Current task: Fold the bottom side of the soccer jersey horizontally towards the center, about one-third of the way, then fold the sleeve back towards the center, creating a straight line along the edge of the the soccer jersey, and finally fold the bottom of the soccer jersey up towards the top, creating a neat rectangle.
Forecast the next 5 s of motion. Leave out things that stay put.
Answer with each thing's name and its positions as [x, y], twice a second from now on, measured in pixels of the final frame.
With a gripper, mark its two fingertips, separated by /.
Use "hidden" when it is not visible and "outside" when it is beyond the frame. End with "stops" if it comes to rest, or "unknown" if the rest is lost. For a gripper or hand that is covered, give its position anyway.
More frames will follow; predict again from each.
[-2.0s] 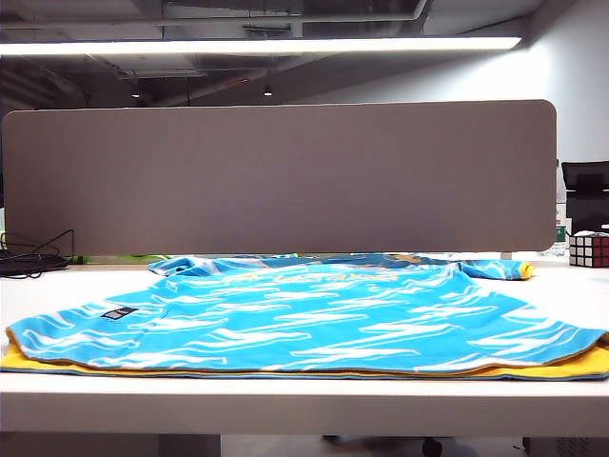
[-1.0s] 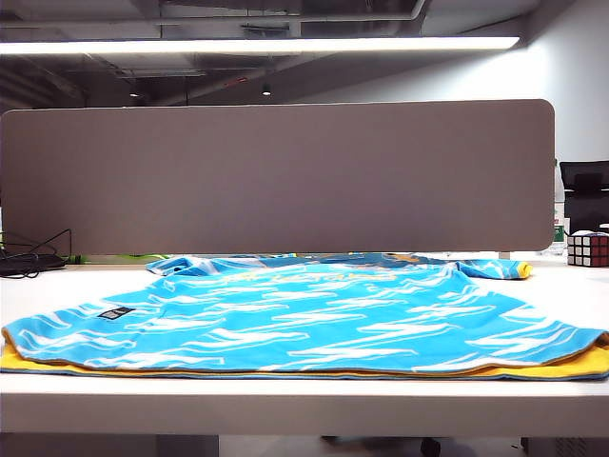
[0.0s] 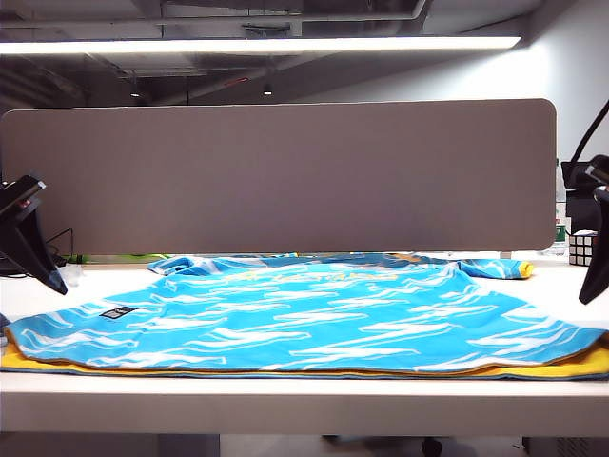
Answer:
blue and yellow soccer jersey: [309, 312] [309, 312] [305, 312] [302, 314] [304, 314] [303, 257] [303, 208] [300, 267] [304, 315] stops
left gripper: [66, 293]/[14, 331] [79, 298]/[27, 329] [81, 302]/[29, 331] [77, 319]/[44, 336] [52, 303]/[48, 308] outside outside [55, 139]/[40, 145] [104, 190]/[56, 229] [15, 199]/[3, 238] [24, 266]/[0, 305]
right gripper: [581, 303]/[607, 341] [572, 307]/[607, 344] [501, 302]/[557, 339] [488, 319]/[526, 338] [519, 314]/[527, 316] outside outside [479, 118]/[497, 118] [441, 157]/[480, 192] outside outside

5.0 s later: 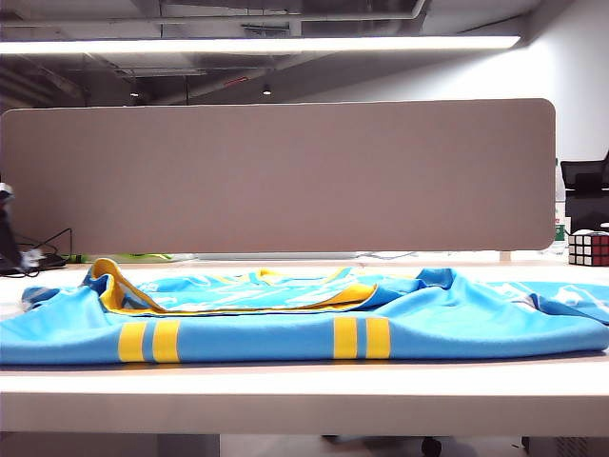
blue and yellow soccer jersey: [304, 318] [304, 318] [305, 318] [303, 313] [294, 307] [293, 321] [284, 315] [284, 321] stops
left gripper: [25, 270]/[0, 309] [66, 269]/[32, 304] [82, 282]/[74, 289] [131, 278]/[124, 284] [195, 274]/[186, 281] [141, 265]/[113, 274] [104, 160]/[46, 180] [15, 222]/[0, 247] [7, 283]/[0, 315] [29, 300]/[3, 339] [63, 289]/[14, 332]
right gripper: outside [592, 287]/[606, 312] [582, 288]/[590, 296] [508, 278]/[516, 283] [394, 278]/[403, 281] [424, 245]/[446, 254] [461, 147]/[505, 167] [545, 191]/[601, 216] [551, 287]/[607, 329] [535, 310]/[596, 361] [508, 305]/[561, 361]

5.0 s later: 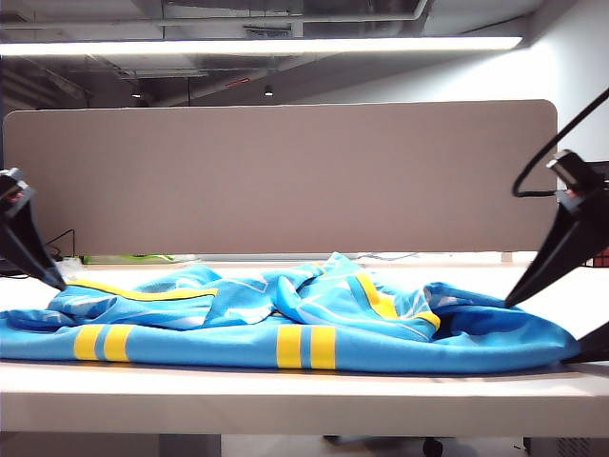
blue and yellow soccer jersey: [284, 321] [278, 321] [274, 324] [276, 302] [287, 259] [289, 256] [281, 285] stops
left gripper: [65, 288]/[14, 331] [73, 315]/[61, 324] [45, 328]/[39, 333] [29, 243]/[23, 247] [49, 180]/[42, 187] [127, 183]/[115, 195] [137, 187]/[110, 217] [107, 103]/[101, 112] outside outside outside
right gripper: [506, 305]/[559, 361] [516, 337]/[528, 350] [505, 302]/[515, 309] [555, 209]/[563, 212] [556, 155]/[563, 162] [489, 182]/[496, 194] [430, 134]/[445, 160] [455, 45]/[459, 51] outside outside outside

